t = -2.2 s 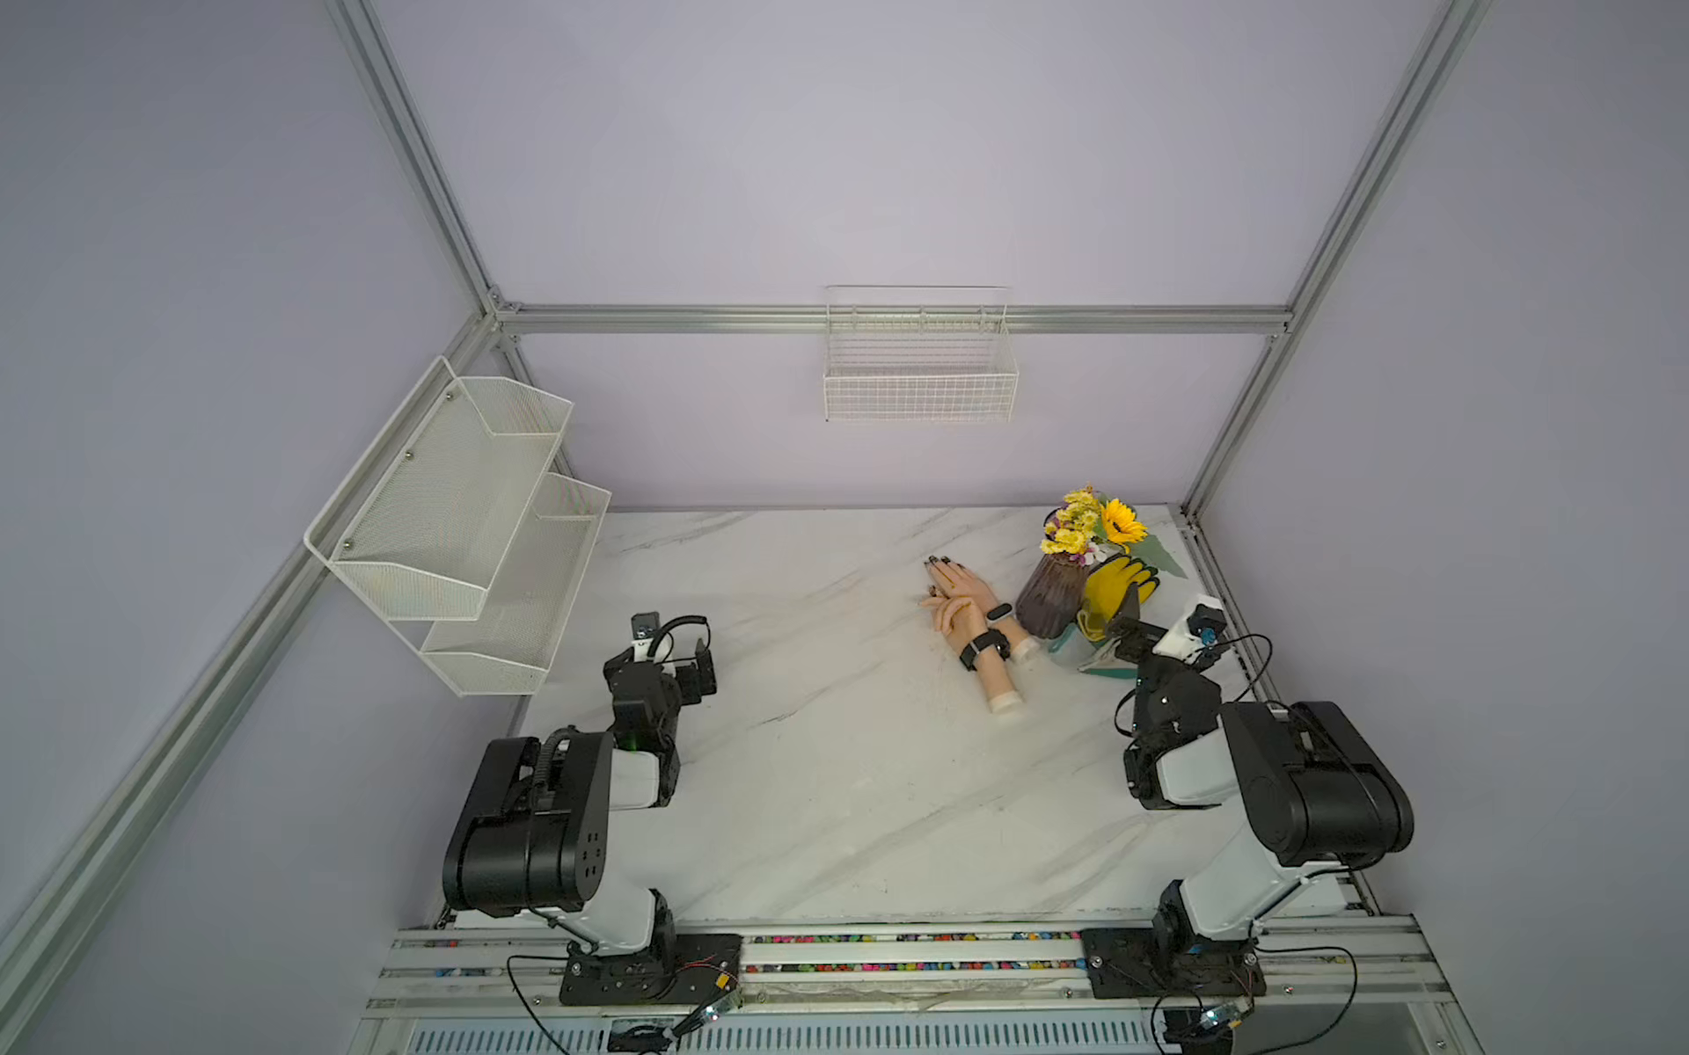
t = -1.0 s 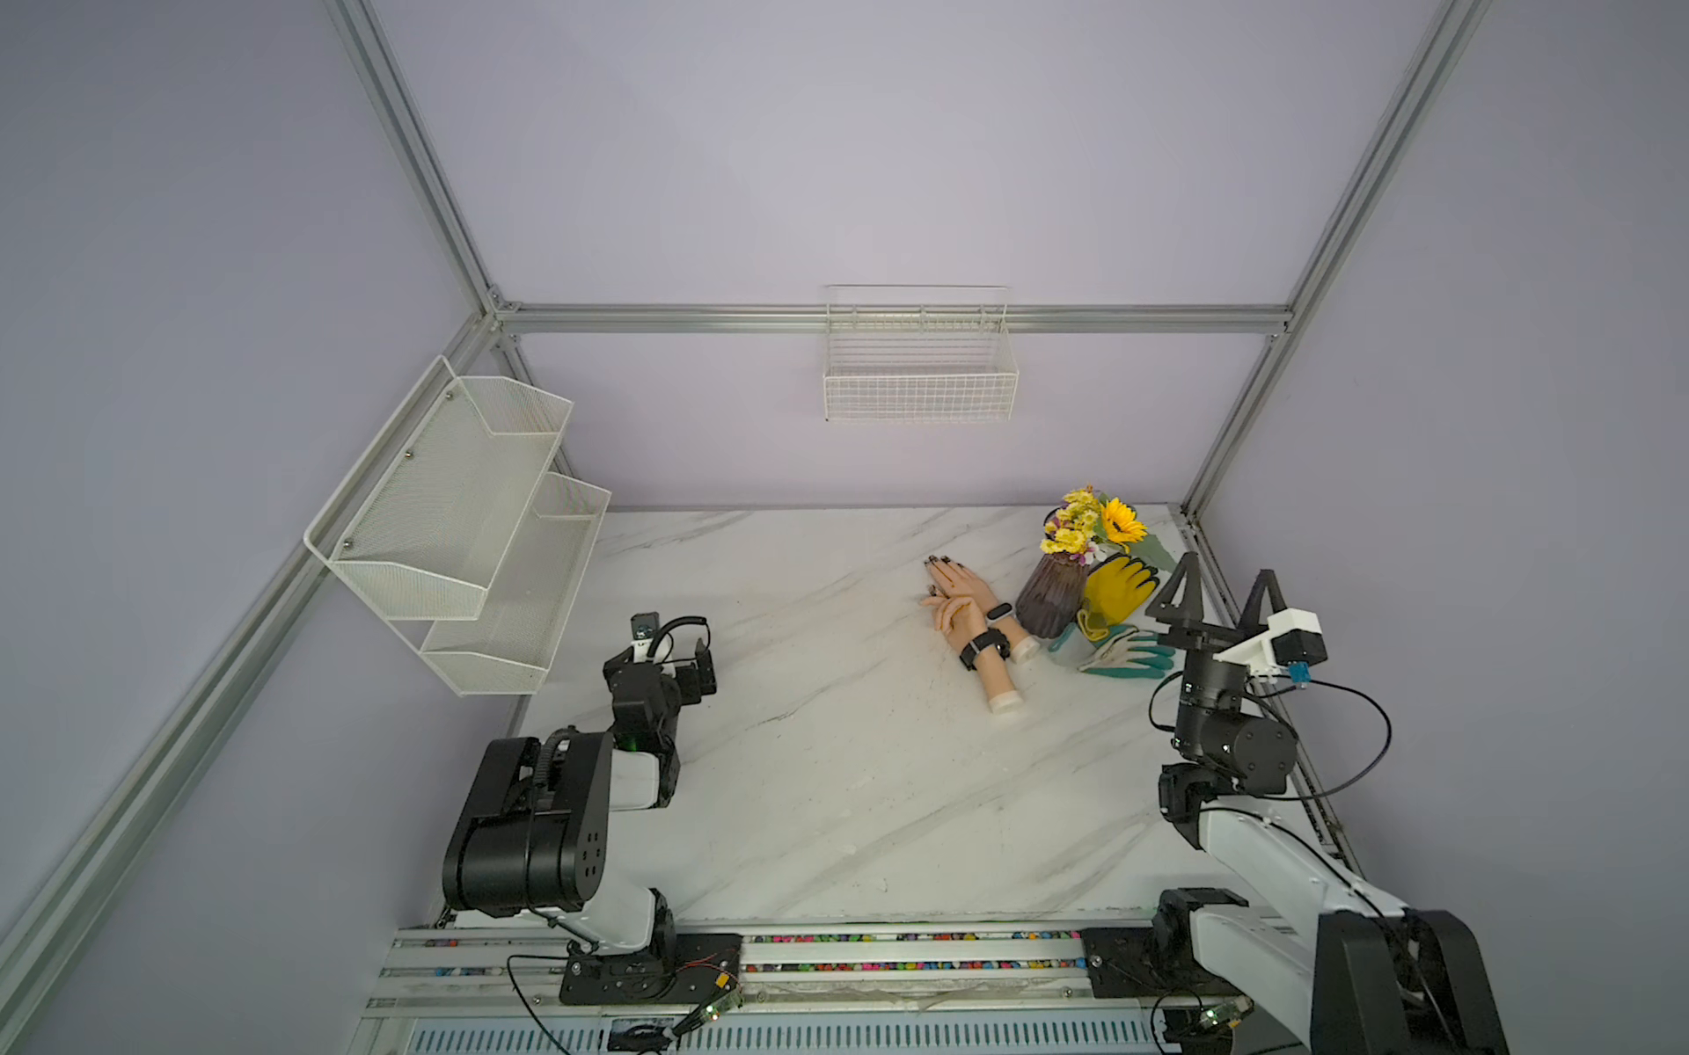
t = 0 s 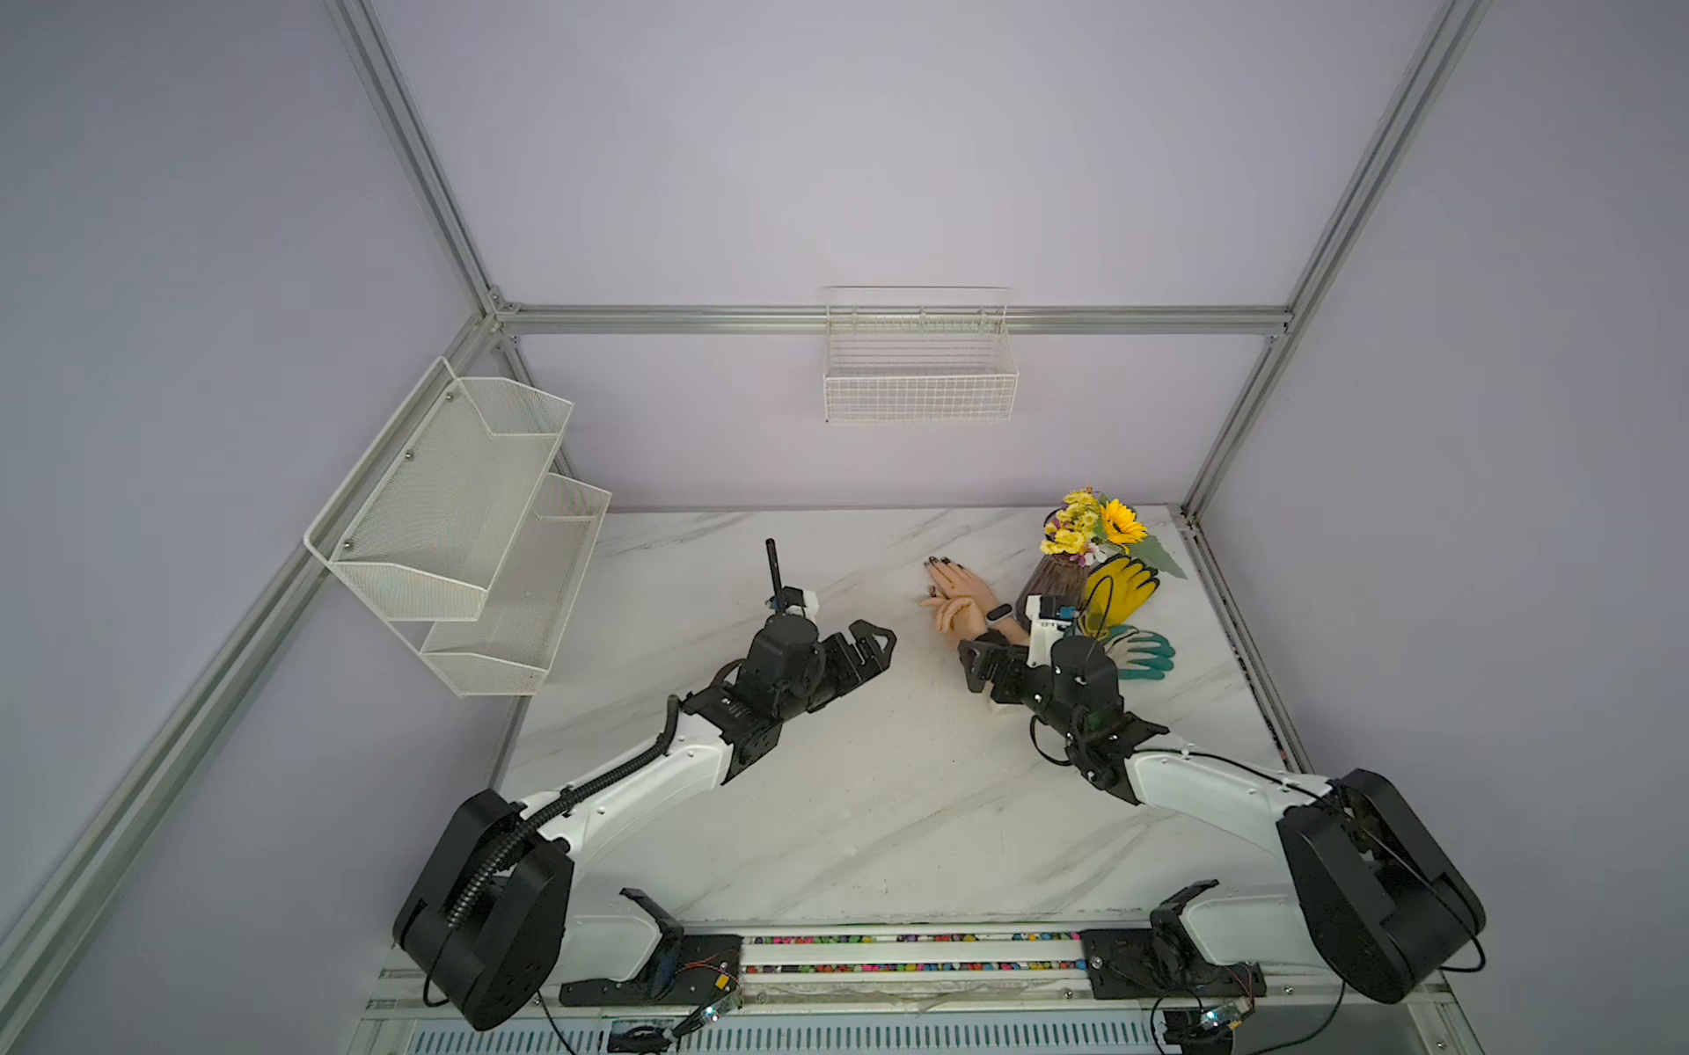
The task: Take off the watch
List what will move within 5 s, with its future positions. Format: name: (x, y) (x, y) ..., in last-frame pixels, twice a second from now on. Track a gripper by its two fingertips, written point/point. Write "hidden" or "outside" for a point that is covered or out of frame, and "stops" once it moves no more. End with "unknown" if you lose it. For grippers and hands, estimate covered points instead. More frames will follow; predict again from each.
mannequin hand with plain nails: (974, 646) (969, 646) (958, 645) (954, 642) (929, 663) (873, 698) (837, 714) (837, 712) (836, 710) (827, 718) (818, 743)
black wristwatch: (984, 649) (980, 649) (968, 648) (959, 645) (935, 670) (885, 706) (851, 718) (852, 715) (849, 713) (836, 722) (823, 748)
robot's left gripper: (847, 664)/(892, 634) (861, 685)/(907, 655) (844, 694)/(894, 666) (813, 700)/(866, 674) (796, 706)/(854, 684) (778, 761)/(831, 736) (771, 766)/(822, 737) (768, 767)/(820, 739) (763, 775)/(816, 746) (759, 777)/(808, 746) (775, 755)/(791, 733)
robot's right gripper: (962, 643)/(1012, 648) (961, 644)/(1006, 652) (942, 651)/(986, 656) (950, 677)/(991, 685) (929, 679)/(945, 680) (873, 748)/(883, 743) (856, 736)/(880, 724) (869, 708)/(904, 691) (861, 739)/(886, 725) (844, 752)/(858, 744) (834, 779)/(843, 778)

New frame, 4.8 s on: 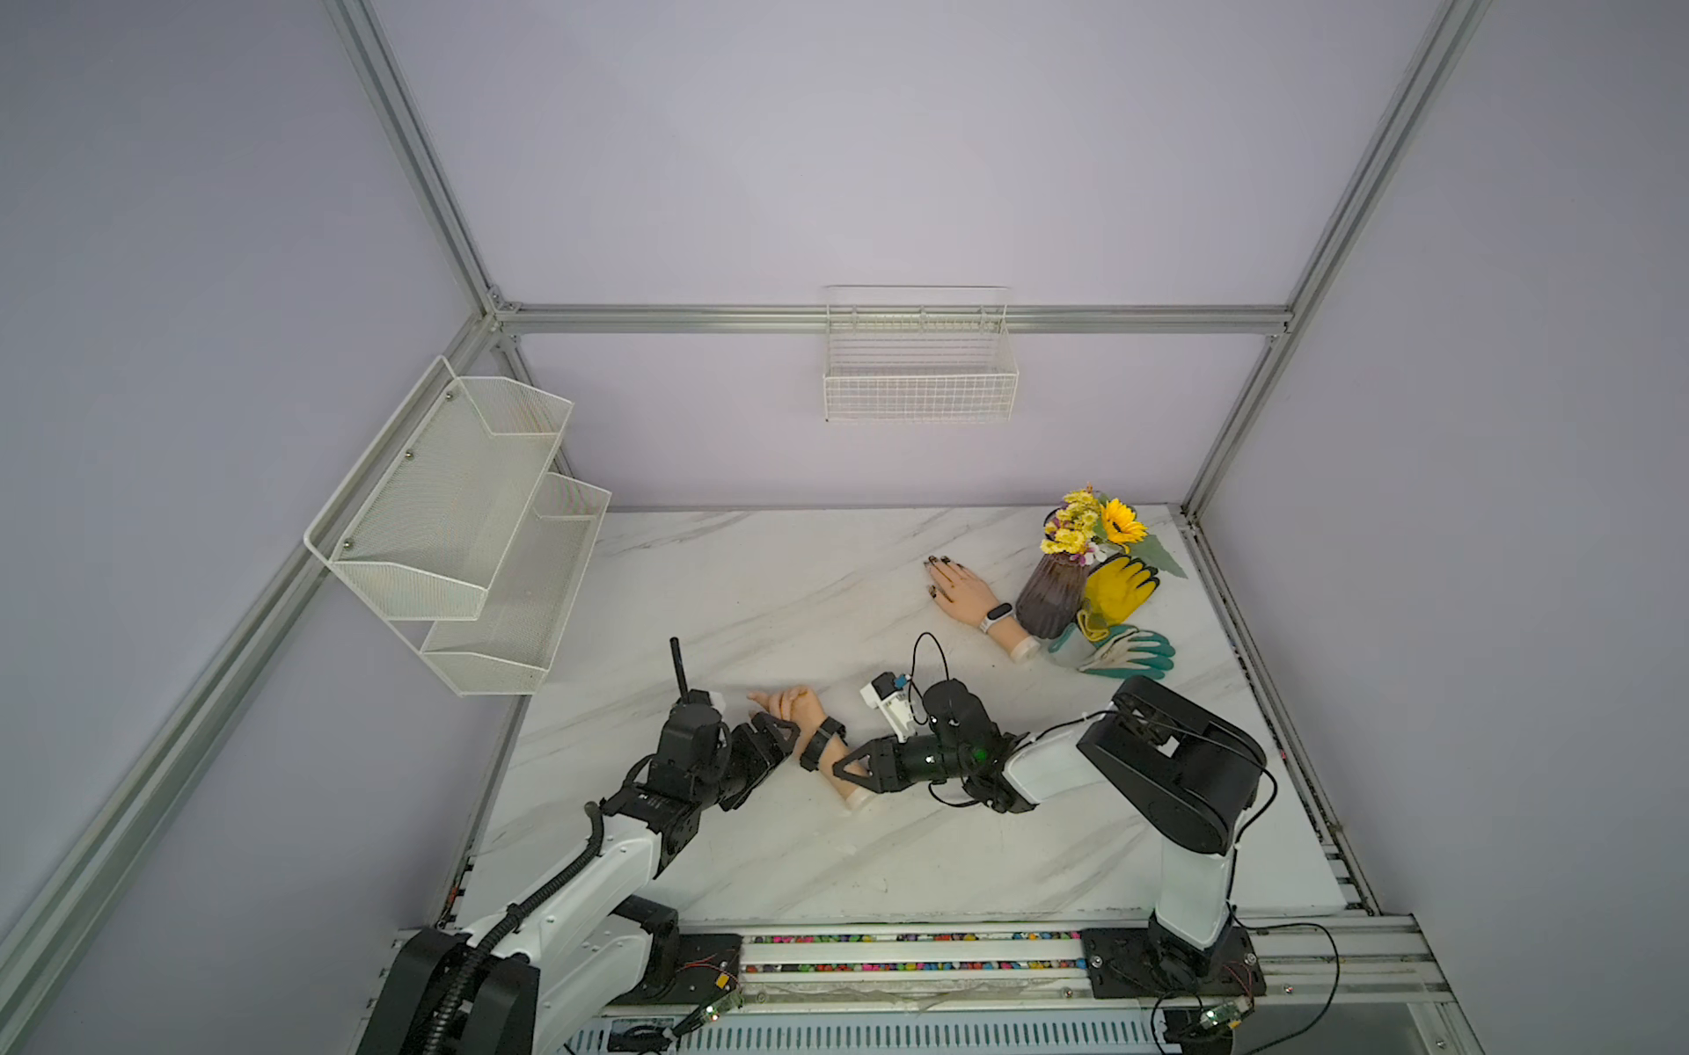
robot's left gripper: (765, 763)/(797, 729) (784, 747)/(791, 736) (781, 730)/(788, 723) (791, 716)/(813, 701) (765, 708)/(806, 689) (729, 735)/(774, 718) (725, 747)/(772, 729) (736, 747)/(781, 731) (780, 779)/(810, 753) (788, 759)/(814, 736) (799, 760)/(829, 742)
robot's right gripper: (834, 773)/(845, 769) (838, 783)/(846, 783) (849, 738)/(865, 730) (868, 692)/(894, 655) (835, 704)/(838, 672) (816, 742)/(814, 717) (817, 760)/(814, 724) (817, 752)/(816, 733) (820, 756)/(819, 740) stops

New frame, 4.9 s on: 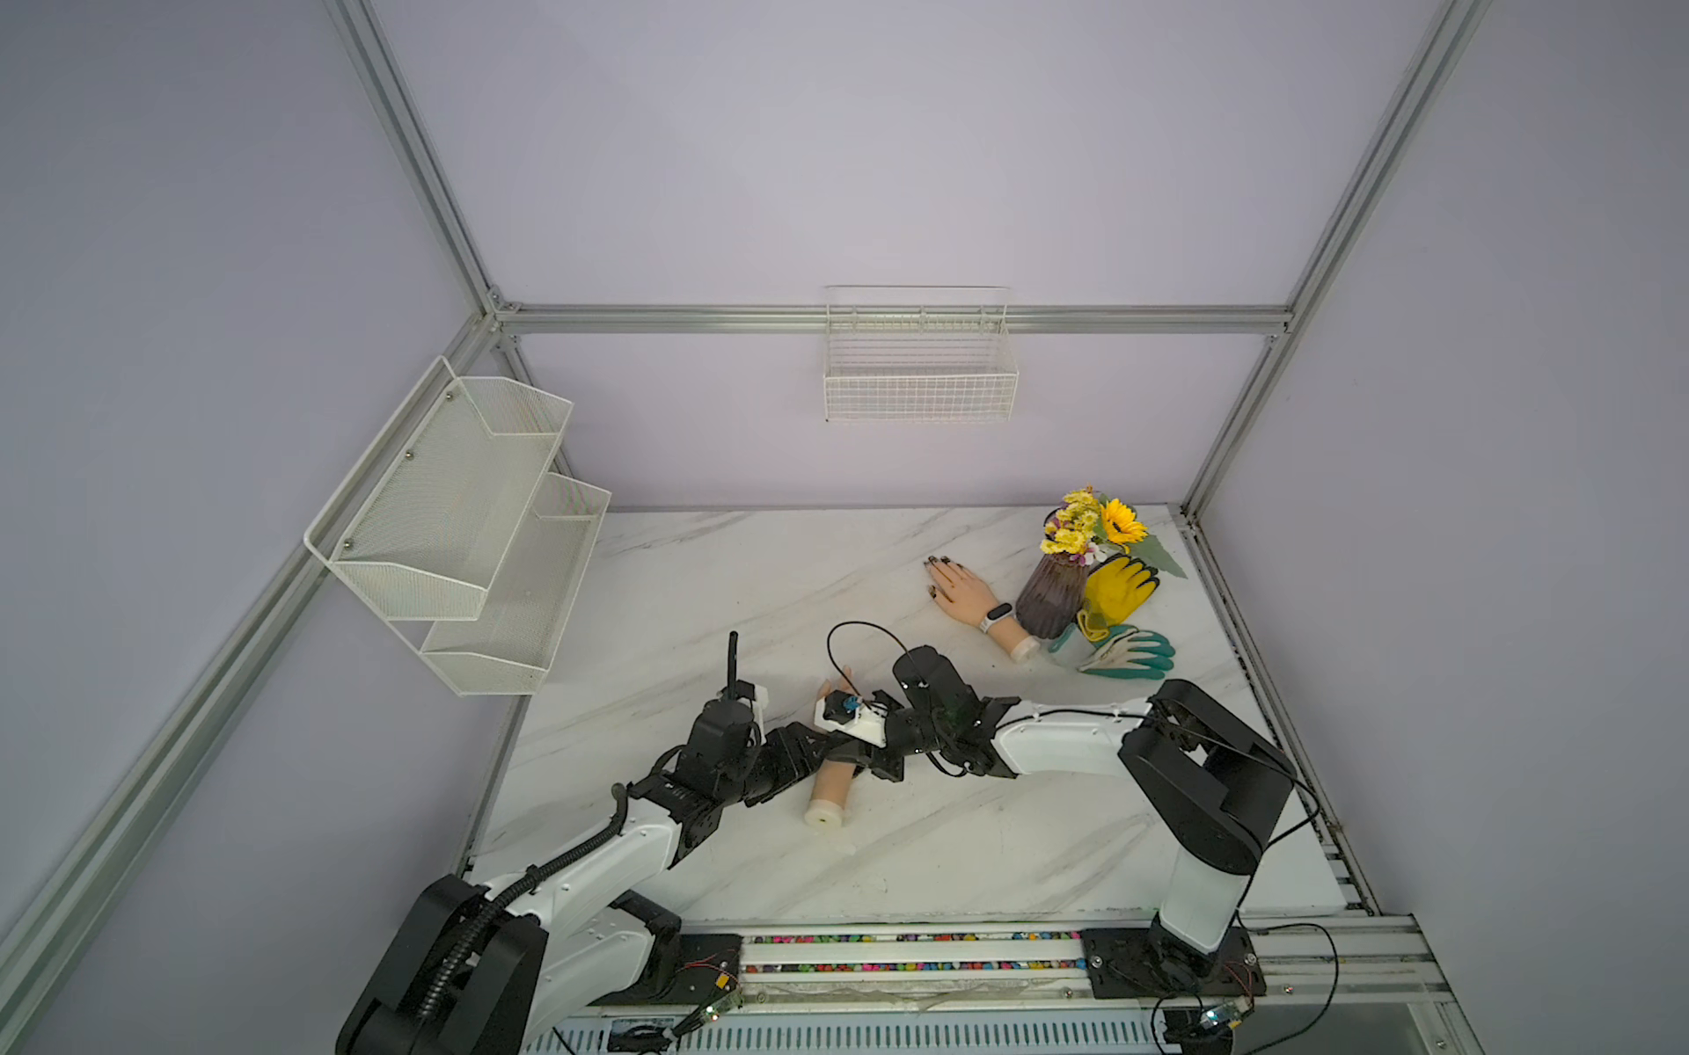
robot's left gripper: (800, 761)/(830, 742) (799, 755)/(827, 738) (794, 768)/(819, 754) (793, 747)/(822, 735) (808, 759)/(833, 750) (814, 754)/(831, 748) (817, 752)/(830, 747) (816, 764)/(830, 758) (784, 769)/(816, 756) (805, 735)/(839, 729) (841, 669)/(868, 732)
robot's right gripper: (826, 758)/(827, 741) (832, 762)/(834, 745) (839, 762)/(843, 746) (835, 766)/(839, 750) (830, 765)/(834, 749) (831, 761)/(837, 745) (839, 755)/(845, 740) (843, 752)/(850, 738) (845, 733)/(863, 700) (881, 720)/(902, 694) (894, 769)/(912, 747)

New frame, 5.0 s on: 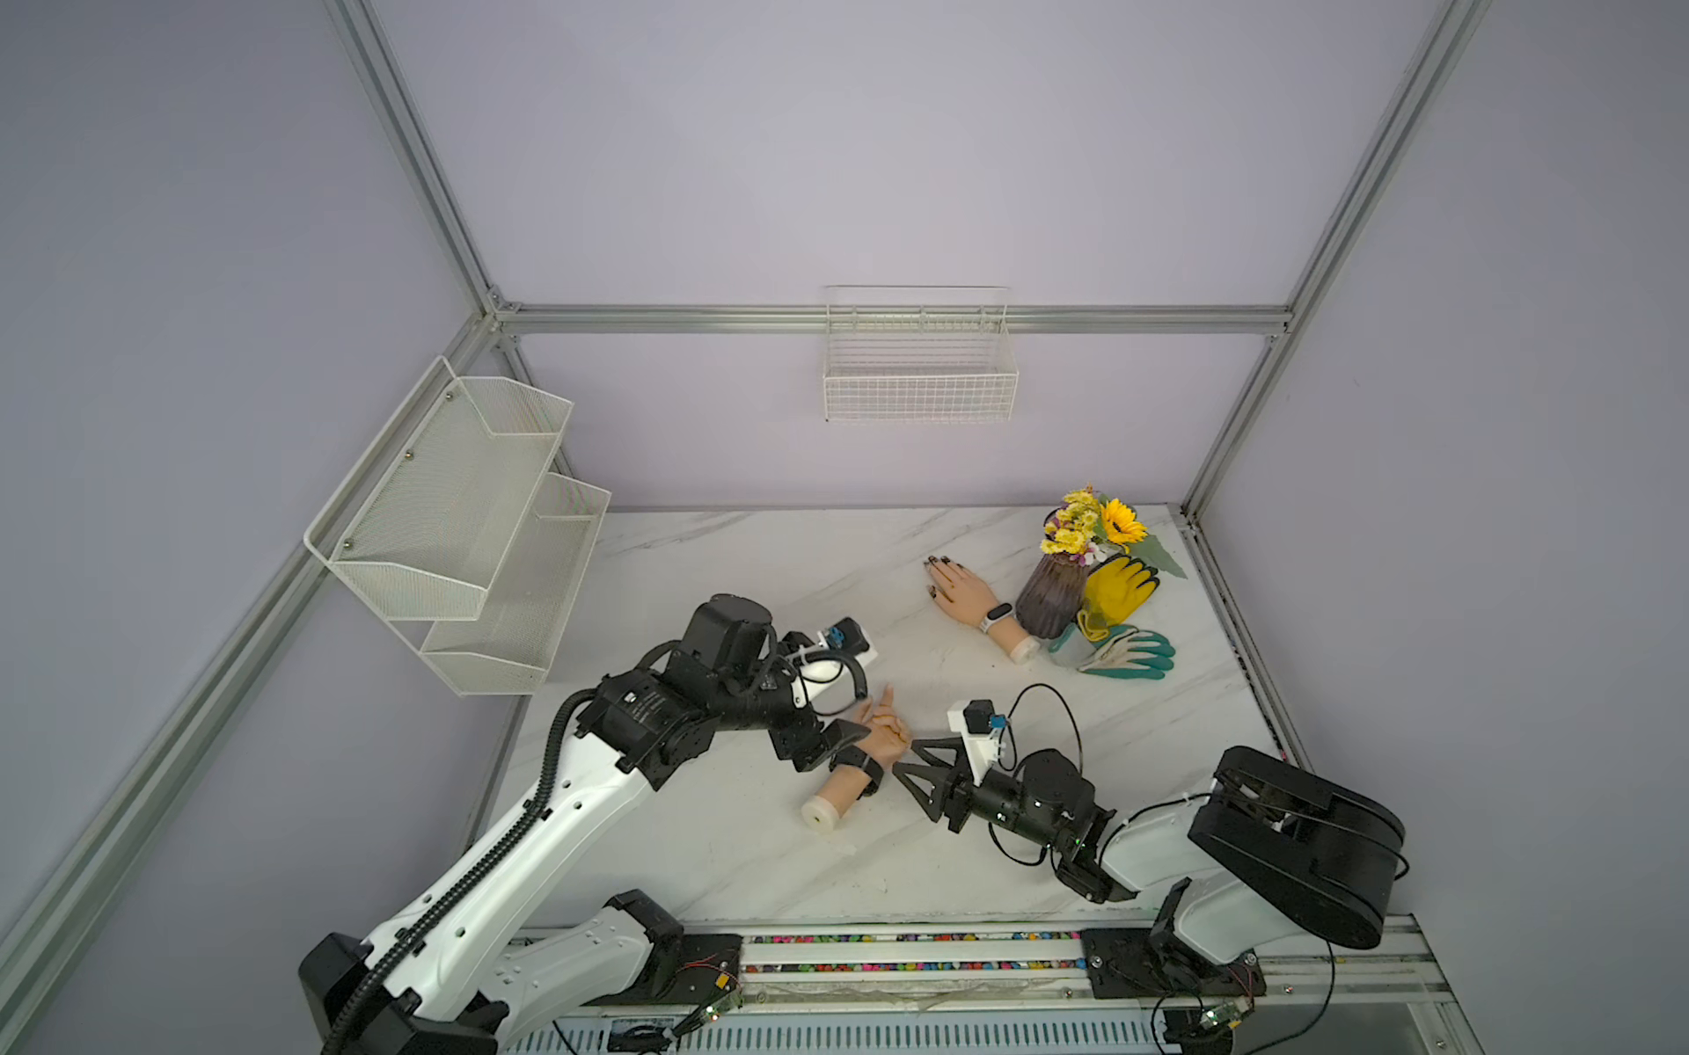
robot's left gripper: (841, 669)/(868, 732) (877, 736)/(862, 794) (875, 752)/(863, 789) (869, 744)/(863, 764) (866, 742)/(857, 772) (864, 748)/(859, 766) (863, 750)/(859, 764) (858, 755)/(854, 770) (859, 761)/(854, 776) (859, 765)/(853, 780) (858, 747)/(854, 762)
robot's right gripper: (894, 769)/(912, 747) (899, 767)/(916, 747) (882, 772)/(898, 751) (872, 793)/(888, 765) (878, 812)/(899, 778) (870, 810)/(889, 774) (865, 789)/(884, 755) (858, 787)/(870, 760) (854, 789)/(864, 761) (851, 787)/(855, 773) (879, 783)/(880, 781)

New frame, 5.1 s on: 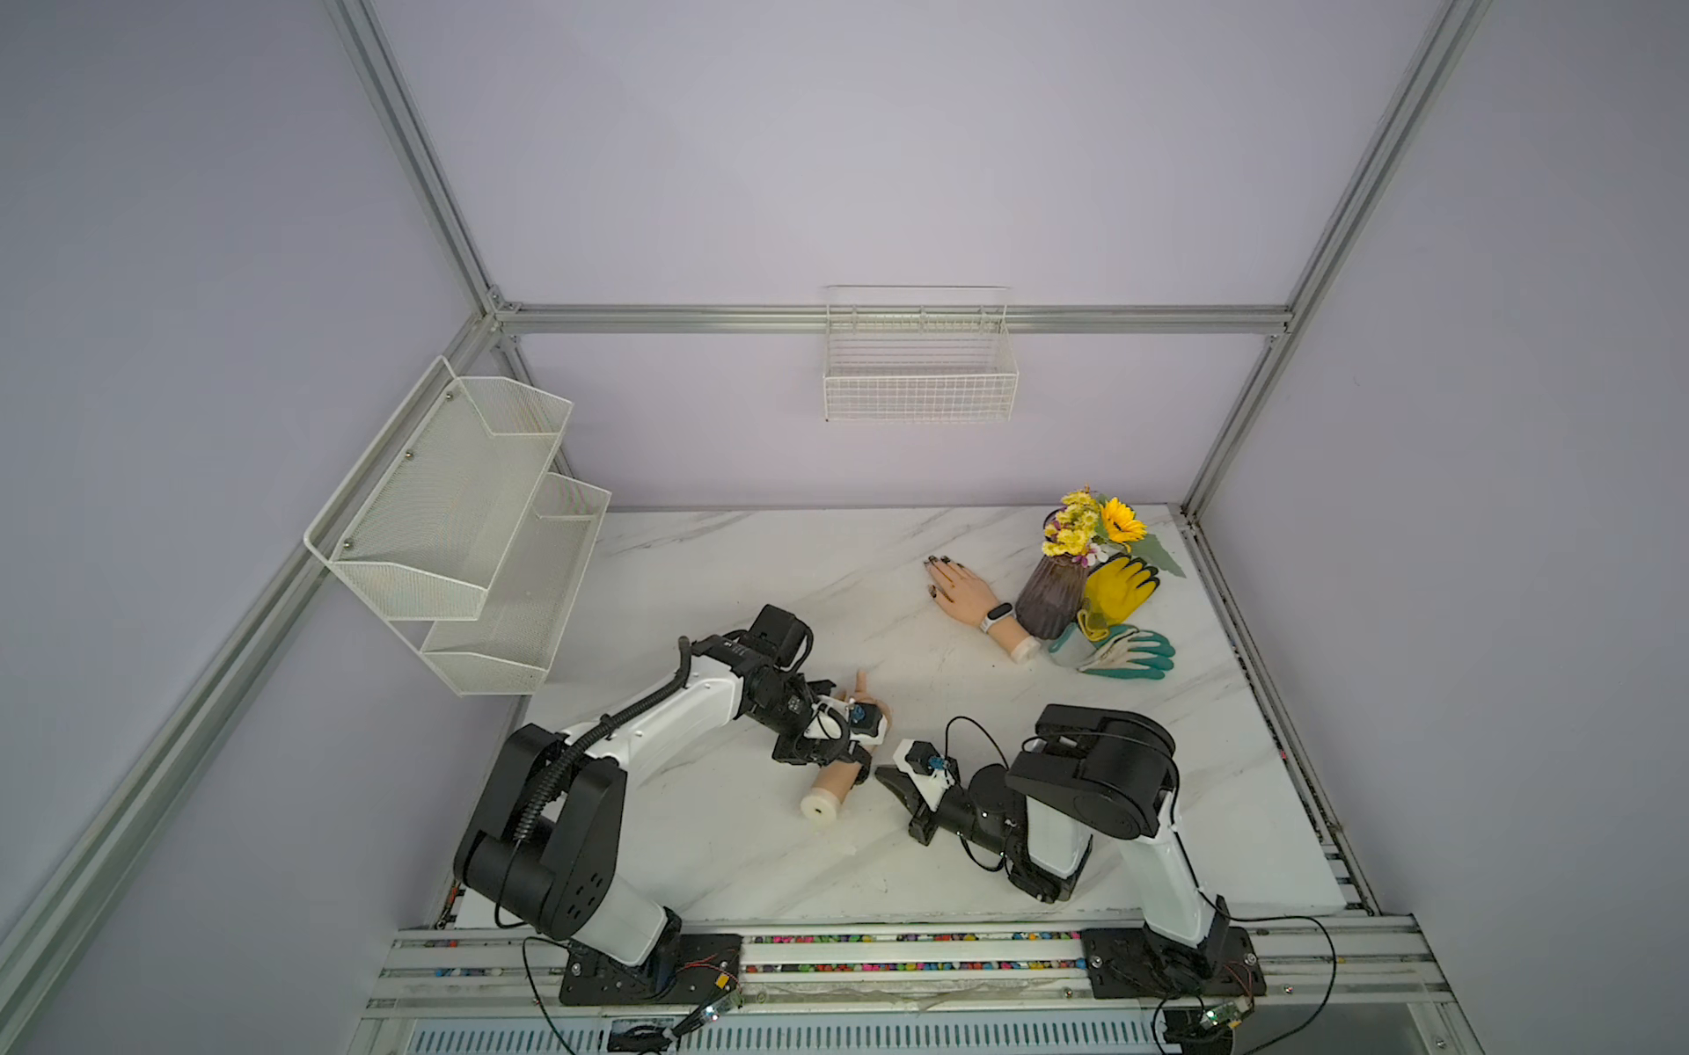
robot's right gripper: (882, 780)/(883, 778) (903, 797)/(914, 776) (879, 745)/(890, 717) (865, 756)/(872, 730) (863, 768)/(870, 741) (854, 762)/(858, 745) (863, 750)/(868, 737) (887, 736)/(892, 729) (891, 721)/(893, 719) (871, 750)/(879, 742) (863, 745)/(877, 734)

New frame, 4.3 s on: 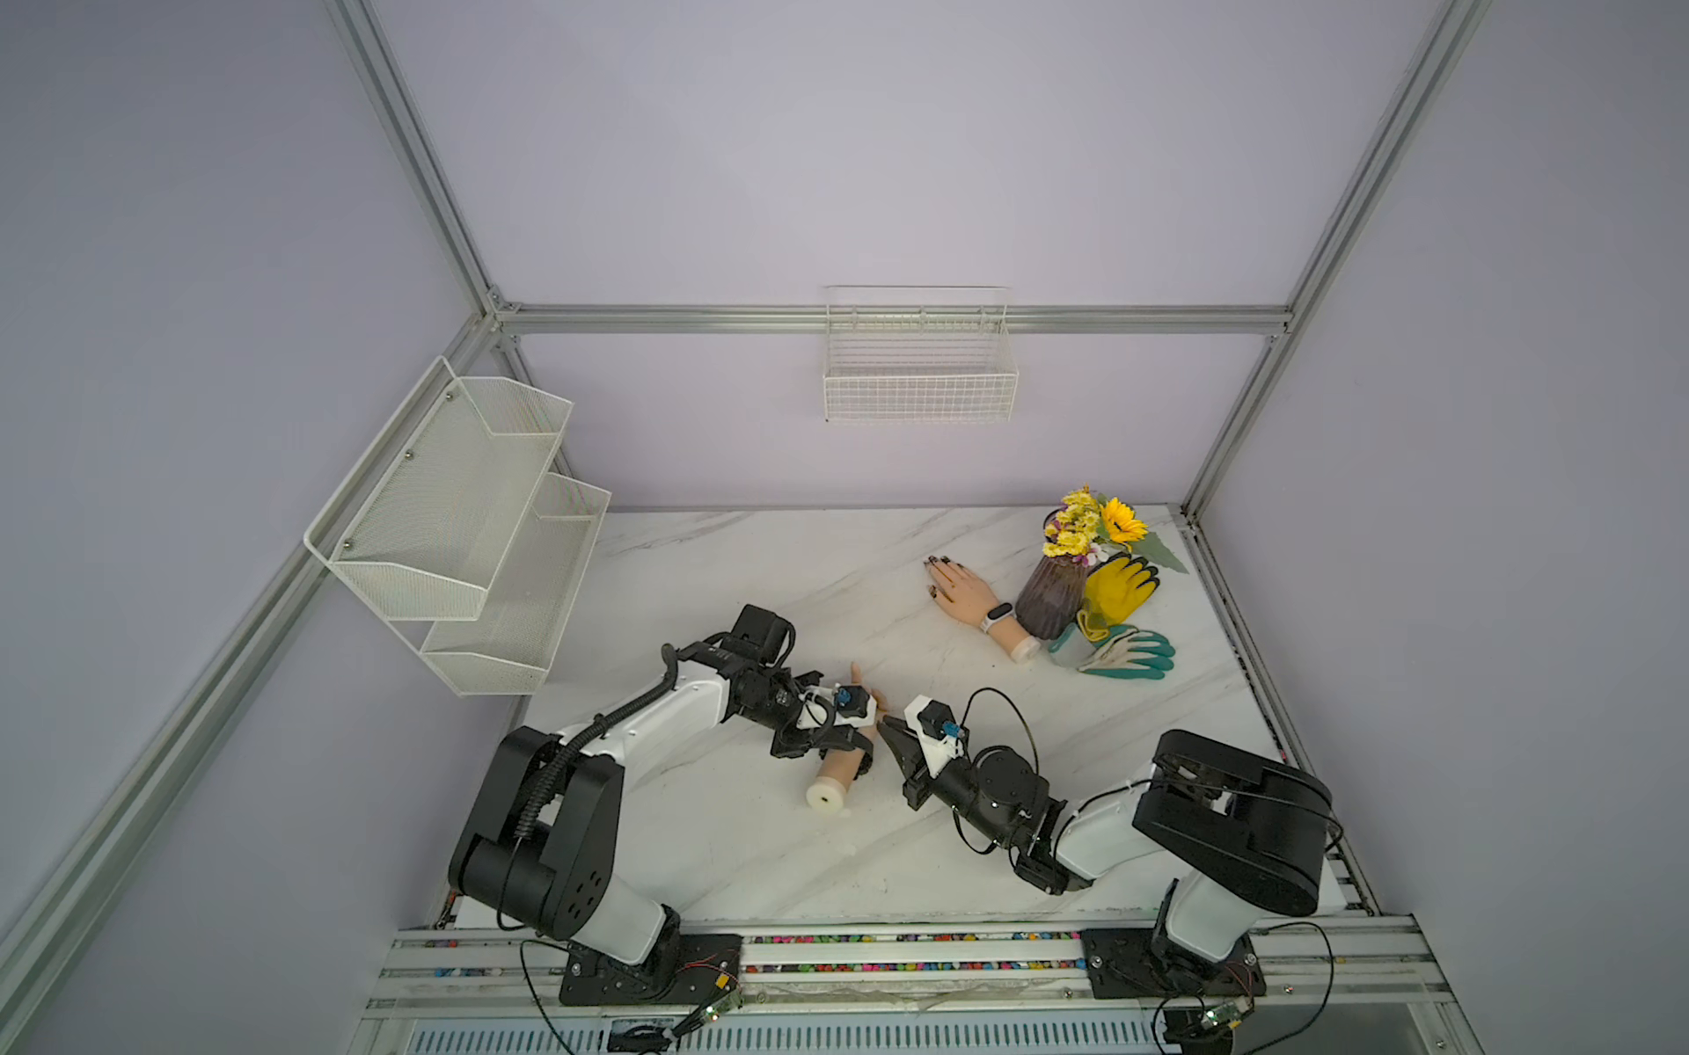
robot's right gripper: (876, 728)/(883, 721) (866, 750)/(879, 739) (858, 760)/(876, 745) (862, 752)/(884, 739) (866, 746)/(891, 732) (883, 736)/(885, 735) (884, 733)/(886, 733) (882, 732)/(884, 732) (887, 738)/(890, 738) (893, 734)/(908, 728) (877, 741)/(898, 726)

